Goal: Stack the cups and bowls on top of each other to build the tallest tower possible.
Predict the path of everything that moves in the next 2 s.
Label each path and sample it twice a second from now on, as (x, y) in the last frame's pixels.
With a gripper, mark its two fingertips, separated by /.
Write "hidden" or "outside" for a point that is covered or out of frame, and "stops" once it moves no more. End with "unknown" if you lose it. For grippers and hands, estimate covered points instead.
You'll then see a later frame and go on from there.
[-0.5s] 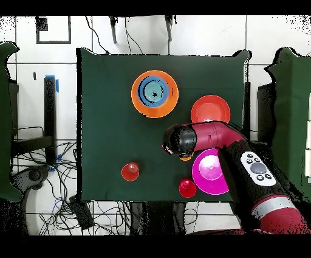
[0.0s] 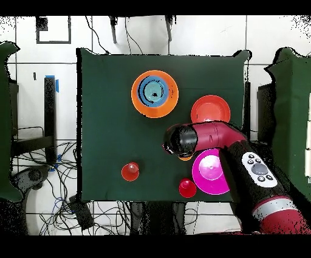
gripper: (174, 144)/(176, 142) (173, 144)/(181, 138) (174, 142)/(182, 136) (175, 146)/(182, 140) (177, 148)/(184, 142)

